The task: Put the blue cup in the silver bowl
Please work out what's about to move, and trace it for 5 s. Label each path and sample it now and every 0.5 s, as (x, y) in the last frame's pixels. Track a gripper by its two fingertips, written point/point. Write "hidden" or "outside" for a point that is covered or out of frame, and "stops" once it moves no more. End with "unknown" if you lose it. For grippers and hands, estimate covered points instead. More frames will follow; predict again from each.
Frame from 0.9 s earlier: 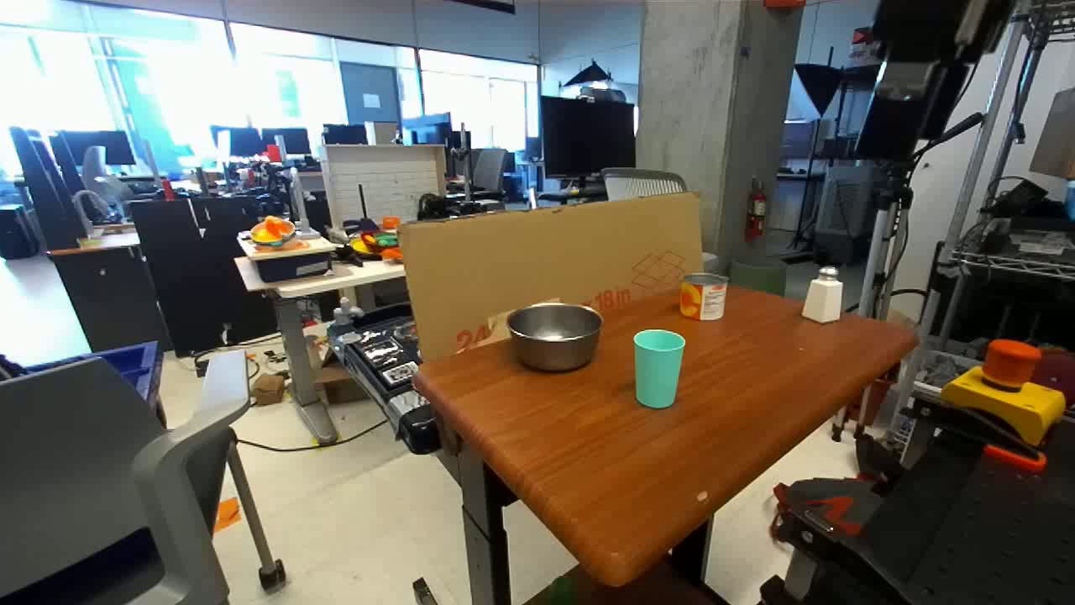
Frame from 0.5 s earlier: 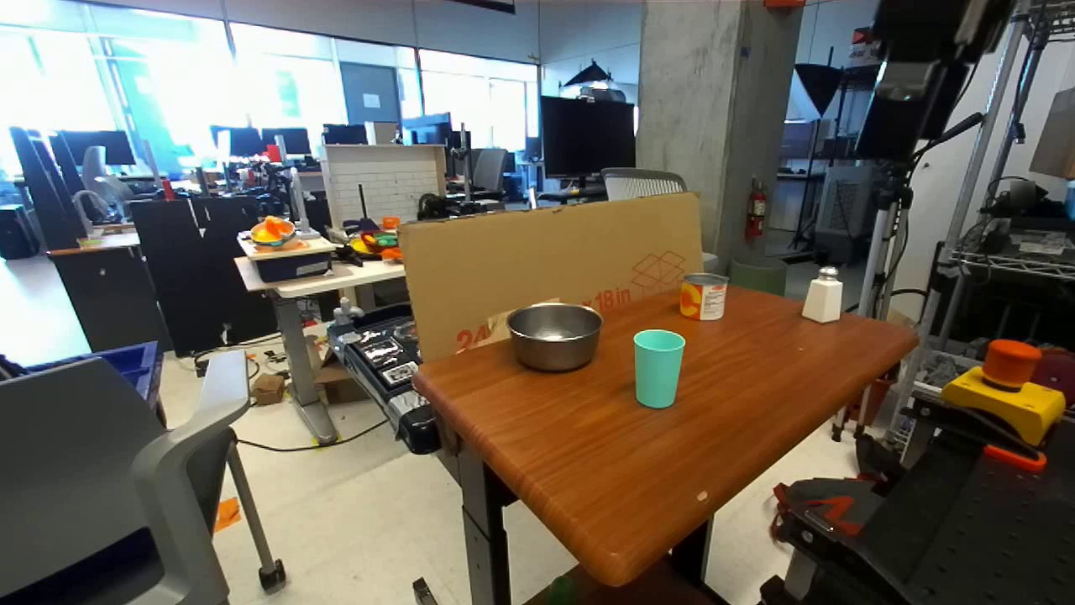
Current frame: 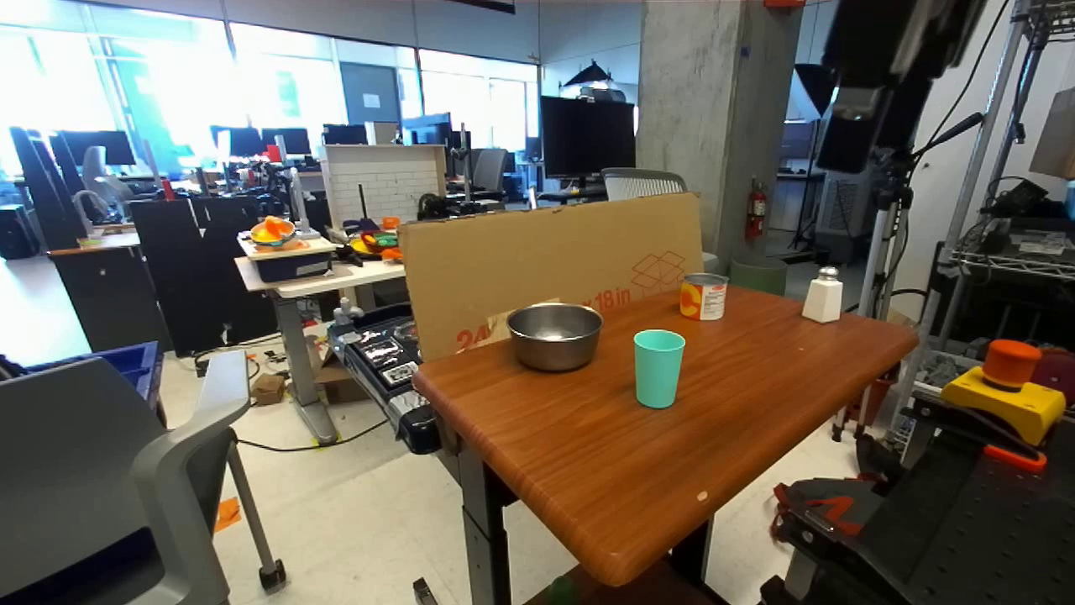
blue cup: (658, 368) (658, 368) (658, 368) (658, 368) (656, 368) (645, 367) (634, 365) (621, 344) (603, 282) (585, 262) (569, 291)
robot gripper: (830, 215)/(870, 187) (698, 243)/(757, 215) (622, 307)/(682, 277) (585, 355)/(648, 323) (581, 372)/(643, 346) (592, 369)/(633, 350) (602, 365)/(624, 355) (603, 342)/(612, 337) (583, 278)/(592, 275) (565, 258)/(574, 256) (549, 287)/(557, 286)

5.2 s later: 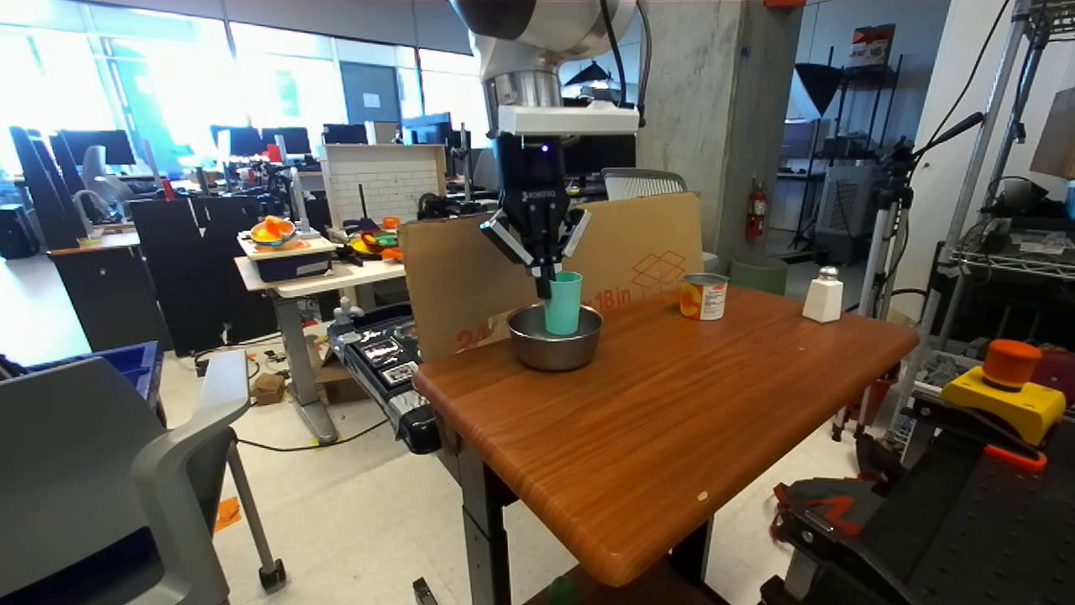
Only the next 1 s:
blue cup: (563, 302) (556, 315) (554, 329)
robot gripper: (543, 299)/(551, 297) (534, 311)/(546, 309) (522, 319)/(554, 316)

